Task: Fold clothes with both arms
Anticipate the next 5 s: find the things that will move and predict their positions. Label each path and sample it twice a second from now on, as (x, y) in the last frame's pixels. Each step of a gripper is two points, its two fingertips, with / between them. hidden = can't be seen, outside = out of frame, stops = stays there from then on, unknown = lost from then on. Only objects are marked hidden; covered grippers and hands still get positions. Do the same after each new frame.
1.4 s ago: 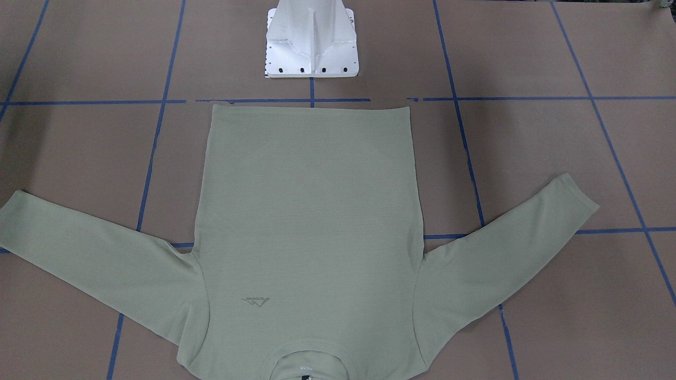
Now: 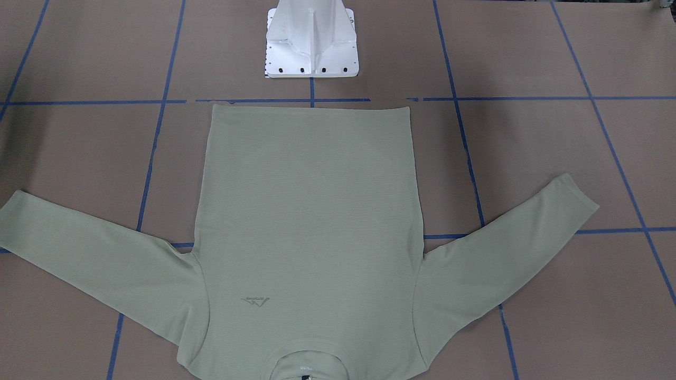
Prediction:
green long-sleeved shirt: (303, 252) (303, 252) (303, 252) (303, 252) (303, 252) (303, 252) (303, 252) (303, 252) (303, 252) (305, 252) (317, 253)
robot's right gripper: outside outside (1, 227)/outside outside outside outside (2, 231)/outside (3, 231)/outside outside (2, 235)/(1, 235) (36, 223)/(35, 223)

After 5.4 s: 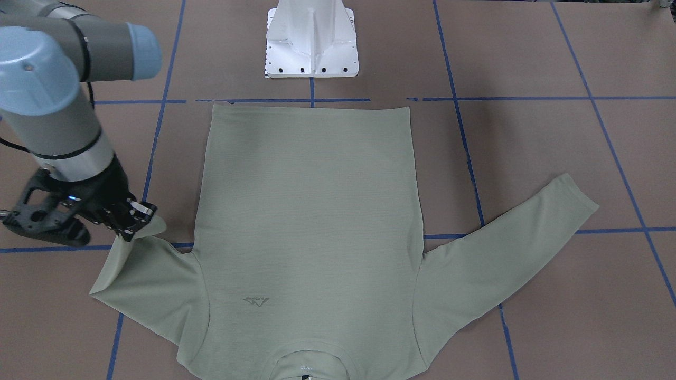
robot's left gripper: outside outside outside outside outside outside (627, 194)/(585, 181) (580, 172)/(542, 166) (579, 179)/(543, 172) (581, 179)/(550, 172) (573, 179)/(556, 175)
robot's right gripper: (126, 236)/(125, 236) (254, 285)/(253, 284) (351, 267)/(349, 267) (377, 252)/(376, 252) (397, 253)/(383, 251) (379, 272)/(334, 264) (223, 318)/(168, 315) (106, 313)/(47, 317) (93, 310)/(33, 315) stops

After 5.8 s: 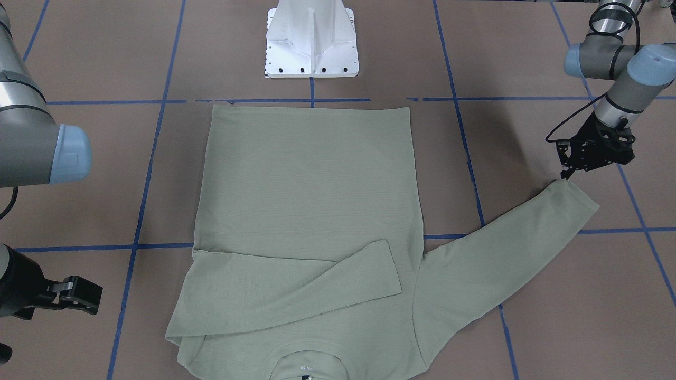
green long-sleeved shirt: (336, 251) (333, 252) (326, 253) (318, 252) (310, 251) stops
robot's left gripper: (563, 178)/(562, 178) (568, 203)/(567, 203) (525, 235)/(525, 235) (395, 251)/(395, 251) (273, 253)/(273, 253) (233, 240)/(232, 240) (229, 230)/(203, 223) (310, 251)/(266, 233) (448, 294)/(405, 269) (530, 303)/(487, 274) (534, 303)/(491, 273)
robot's right gripper: (94, 308)/(34, 313) (86, 306)/(27, 310) (53, 308)/outside (30, 311)/outside (29, 311)/outside (28, 311)/outside (39, 309)/outside (92, 297)/(35, 303) (192, 279)/(139, 282) (279, 241)/(234, 242) (293, 243)/(261, 244)

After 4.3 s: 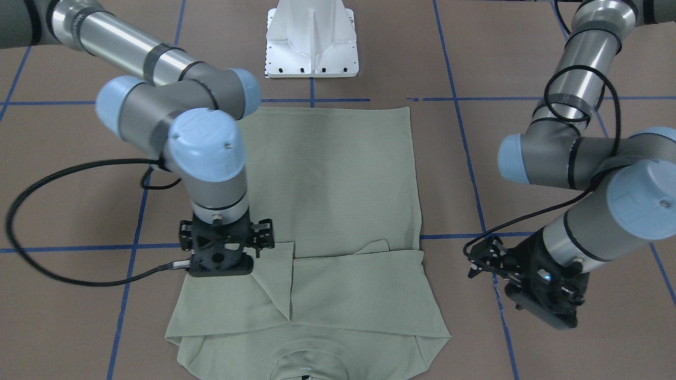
robot's left gripper: (512, 303)/(469, 274) (534, 303)/(491, 273) (533, 303)/(491, 273) (534, 303)/(491, 273) (533, 303)/(490, 272) (533, 302)/(490, 272) (533, 302)/(490, 272) (531, 302)/(489, 271) stops
robot's right gripper: (254, 254)/(206, 256) (293, 238)/(253, 239) (297, 253)/(267, 254) (302, 252)/(277, 253) (301, 250)/(281, 251) (299, 250)/(281, 250) (290, 249)/(289, 249) (279, 255)/(278, 255) (234, 280)/(233, 280) (209, 296)/(208, 296) (201, 304)/(200, 304)

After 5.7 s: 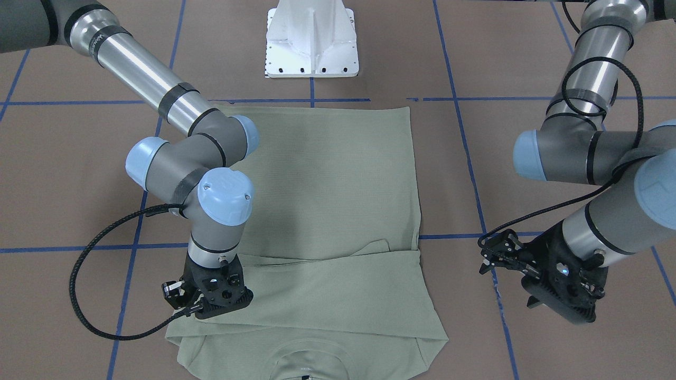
robot's left gripper: (526, 301)/(482, 270) (504, 274)/(460, 251) (470, 197)/(431, 183) (447, 138)/(415, 126) (431, 124)/(407, 118) (420, 118)/(397, 114) (416, 117)/(395, 113) (412, 117)/(391, 113) (409, 114)/(388, 111) (400, 114)/(394, 113) (395, 110)/(394, 110)
robot's right gripper: (204, 308)/(189, 312) (225, 283)/(179, 288) (212, 201)/(174, 197) (219, 130)/(189, 127) (223, 122)/(195, 120) (224, 122)/(196, 120) (225, 121)/(197, 119) (225, 121)/(197, 119) (224, 121)/(196, 119) (224, 121)/(196, 119) (219, 125)/(193, 121)

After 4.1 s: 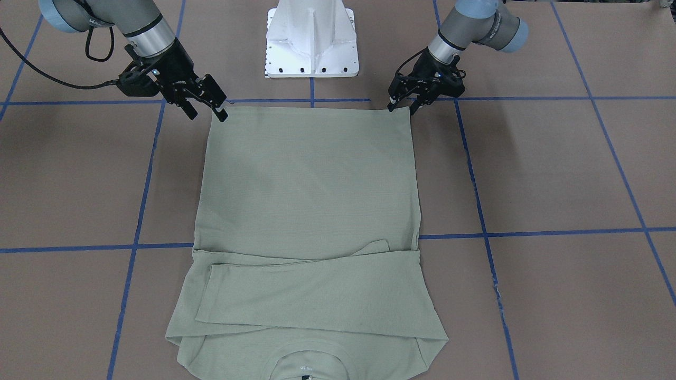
green long-sleeved shirt: (307, 250) (307, 250) (307, 250) (307, 250) (307, 250) (307, 250) (307, 250) (307, 250) (306, 237) (304, 195) (309, 189)
robot's left gripper: (408, 114)/(389, 111) (398, 113)/(396, 113) (393, 107)/(392, 107) (387, 98)/(386, 98) (384, 94)/(383, 94) (384, 94)/(383, 94) (384, 96)/(383, 95) (384, 96)/(384, 96) (382, 88)/(381, 87) (388, 17)/(387, 17) (393, 76)/(391, 75)
robot's right gripper: (224, 121)/(196, 119) (224, 121)/(196, 119) (216, 127)/(191, 121) (219, 125)/(198, 116) (225, 122)/(205, 115) (228, 119)/(210, 112) (230, 113)/(216, 109) (219, 111)/(219, 111) (215, 100)/(215, 100) (197, 47)/(196, 47) (199, 68)/(198, 68)

